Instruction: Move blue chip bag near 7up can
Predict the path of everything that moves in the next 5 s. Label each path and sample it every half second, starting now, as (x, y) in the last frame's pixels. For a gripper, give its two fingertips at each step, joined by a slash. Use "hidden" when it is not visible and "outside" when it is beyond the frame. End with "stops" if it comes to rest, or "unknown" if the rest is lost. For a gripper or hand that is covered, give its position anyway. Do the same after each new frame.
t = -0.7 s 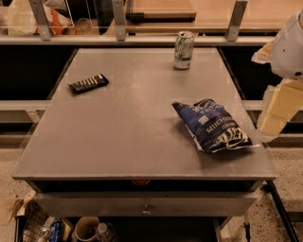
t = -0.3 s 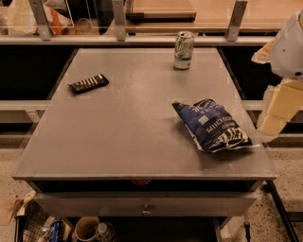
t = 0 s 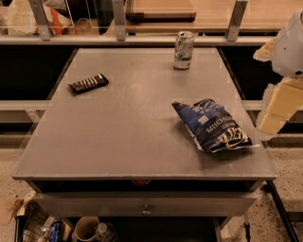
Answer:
blue chip bag: (213, 126) (213, 126) (213, 126) (213, 126) (211, 126) (206, 123) (208, 115) (214, 103) (223, 89) (234, 72) (241, 56)
robot gripper with yellow fingers: (264, 137)/(255, 57) (245, 131)/(253, 60) (231, 138)/(249, 73) (219, 150)/(243, 91) (212, 159)/(238, 109) (211, 150)/(228, 123) (216, 138)/(226, 123) (223, 123)/(228, 116) (232, 108)/(234, 103) (239, 92)/(241, 88) (242, 77)/(244, 73)

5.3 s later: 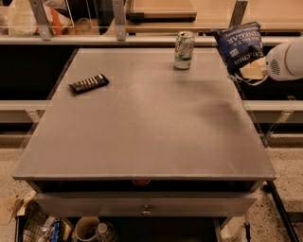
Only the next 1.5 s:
blue chip bag: (241, 52) (233, 53) (223, 53) (217, 55)
robot gripper with yellow fingers: (241, 72)/(243, 69) (232, 70)/(235, 67) (221, 69)/(223, 66) (215, 70)/(217, 67)

